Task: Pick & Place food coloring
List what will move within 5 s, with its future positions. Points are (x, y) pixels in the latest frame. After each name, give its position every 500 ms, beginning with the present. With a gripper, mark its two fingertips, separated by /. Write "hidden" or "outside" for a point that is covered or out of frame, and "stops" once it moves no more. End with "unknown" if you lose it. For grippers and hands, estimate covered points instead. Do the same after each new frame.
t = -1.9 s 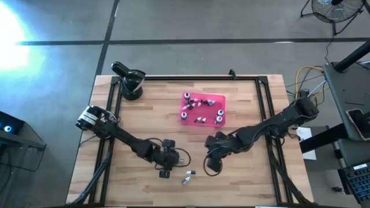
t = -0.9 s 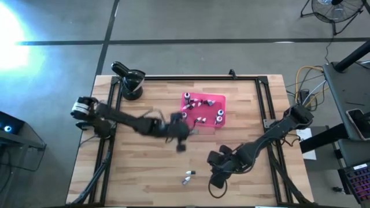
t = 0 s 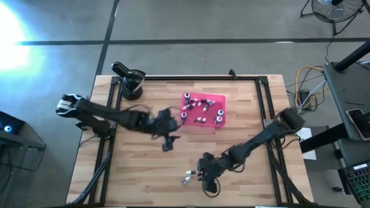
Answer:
small food coloring bottle: (191, 173) (191, 173) hidden hidden hidden hidden hidden hidden (200, 112) stops
small food coloring bottle: (197, 120) (197, 120) (197, 120) (197, 120) (197, 120) (197, 120) (196, 119) (194, 118) (191, 118) stops
robot's left gripper: (180, 127)/(181, 134) (160, 143)/(162, 150) (155, 150)/(157, 156) (155, 147)/(158, 154) (155, 146)/(158, 152) (156, 146)/(159, 152) (157, 145)/(160, 151) (158, 147)/(160, 152) (165, 157)/(167, 163) (180, 168)/(183, 175) (185, 176)/(189, 182)
robot's right gripper: (199, 180)/(199, 177) (192, 181)/(191, 175) (189, 175)/(189, 165) (200, 167)/(207, 163) (203, 166)/(211, 164) (206, 164)/(210, 163) (207, 133)/(209, 132) (204, 110)/(211, 107) (208, 145)/(214, 140) (223, 163)/(230, 158) (226, 165)/(232, 159)

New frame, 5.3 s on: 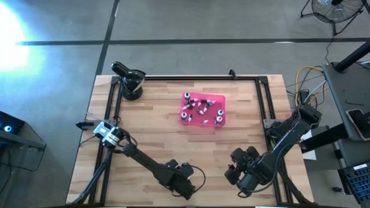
small food coloring bottle: (200, 111) (200, 111) (200, 111) hidden hidden (201, 118) stops
robot's left gripper: (185, 175)/(189, 180) (187, 174)/(188, 175) (198, 136)/(199, 137) (198, 102)/(202, 104) (199, 111)/(203, 116) (197, 143)/(200, 149) (193, 162)/(197, 167) (204, 173)/(204, 180) (201, 165)/(200, 170) (173, 132)/(171, 137) (154, 119)/(151, 123)
robot's right gripper: (229, 165)/(235, 159) (232, 168)/(237, 162) (232, 168)/(238, 162) (231, 164)/(237, 158) (230, 159)/(236, 155) (229, 159)/(234, 154) (224, 168)/(228, 163) (224, 175)/(226, 167) (222, 170)/(221, 164) (234, 146)/(231, 141) (247, 130)/(241, 123)

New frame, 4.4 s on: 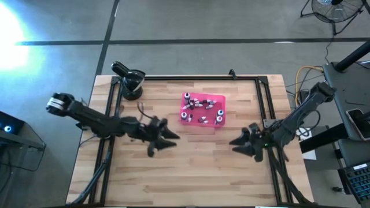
robot's left gripper: (179, 137)/(177, 142) (155, 120)/(152, 124) (152, 119)/(150, 123) (152, 121)/(151, 125) (149, 125)/(148, 129) (145, 122)/(143, 125) stops
robot's right gripper: (231, 150)/(229, 145) (248, 133)/(242, 126) (246, 127)/(242, 118) (244, 129)/(240, 120) (246, 128)/(242, 120) (244, 130)/(241, 122) (239, 133)/(237, 125) (237, 129)/(236, 121) (236, 121)/(236, 114) (238, 133)/(236, 124) (239, 138)/(235, 129)

